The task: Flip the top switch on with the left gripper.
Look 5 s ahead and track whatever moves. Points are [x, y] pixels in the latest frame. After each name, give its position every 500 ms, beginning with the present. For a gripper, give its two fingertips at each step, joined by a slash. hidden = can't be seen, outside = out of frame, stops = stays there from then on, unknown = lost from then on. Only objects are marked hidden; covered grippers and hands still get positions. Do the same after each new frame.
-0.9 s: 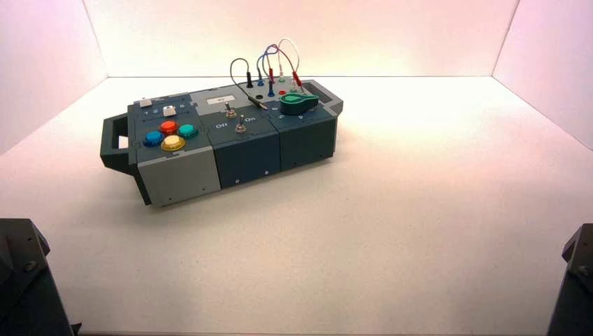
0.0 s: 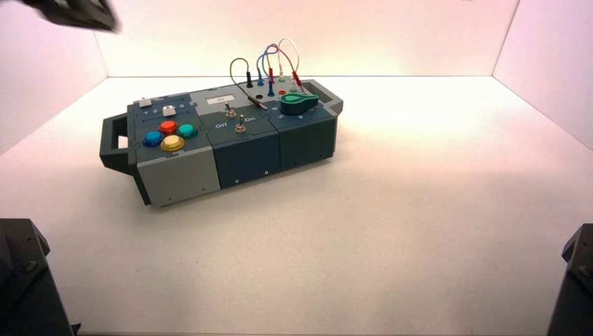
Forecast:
left gripper: [115, 32]/[120, 29] [164, 68]/[168, 65] [194, 90]/[199, 87] [199, 91]/[203, 89] [203, 95]/[208, 92] [208, 104]/[212, 101] [212, 112]/[217, 110] [216, 115]/[220, 113] [218, 114]/[223, 112] [222, 113]/[226, 111] [227, 112]/[232, 110]
right gripper: outside outside [393, 27]/[395, 29] [355, 62]/[358, 64] [324, 91]/[328, 91] [321, 93]/[325, 94] stops

